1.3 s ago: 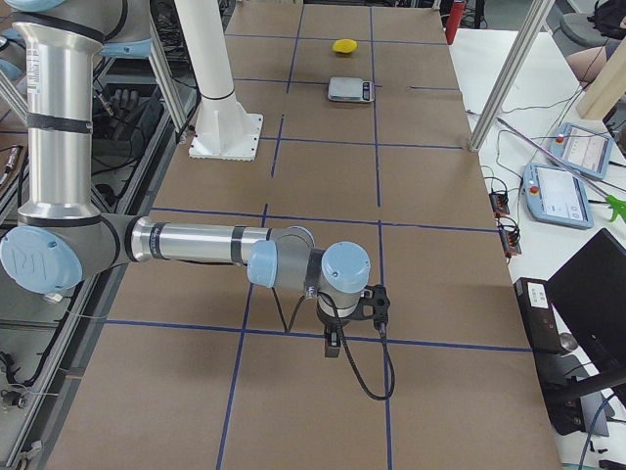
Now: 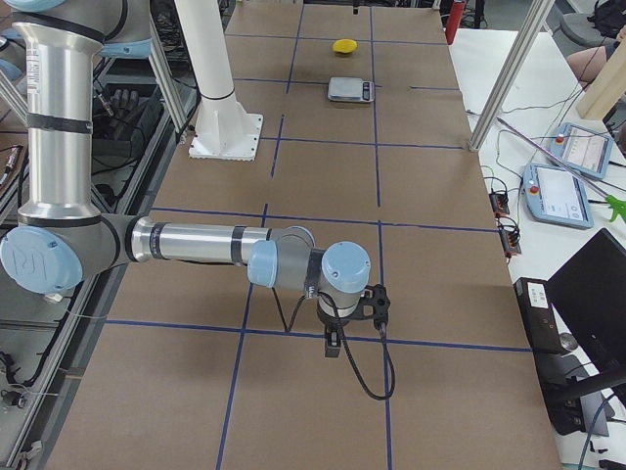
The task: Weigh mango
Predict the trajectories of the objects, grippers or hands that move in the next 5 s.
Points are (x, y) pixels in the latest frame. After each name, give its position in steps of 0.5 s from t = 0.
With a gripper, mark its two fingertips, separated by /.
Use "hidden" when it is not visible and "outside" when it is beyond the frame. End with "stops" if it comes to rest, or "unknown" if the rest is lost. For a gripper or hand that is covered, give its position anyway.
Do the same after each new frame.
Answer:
yellow mango: (344, 46) (344, 46) (344, 46) (344, 46) (345, 50) (347, 63) (349, 75) stops
right gripper: (355, 14)/(356, 7) (345, 38)/(347, 31) (343, 44)/(345, 38) (342, 48)/(344, 42) (342, 54)/(344, 48) (345, 67)/(346, 60) (347, 79)/(349, 72) (348, 82)/(350, 75) (354, 70)/(356, 62) (365, 48)/(366, 40) outside

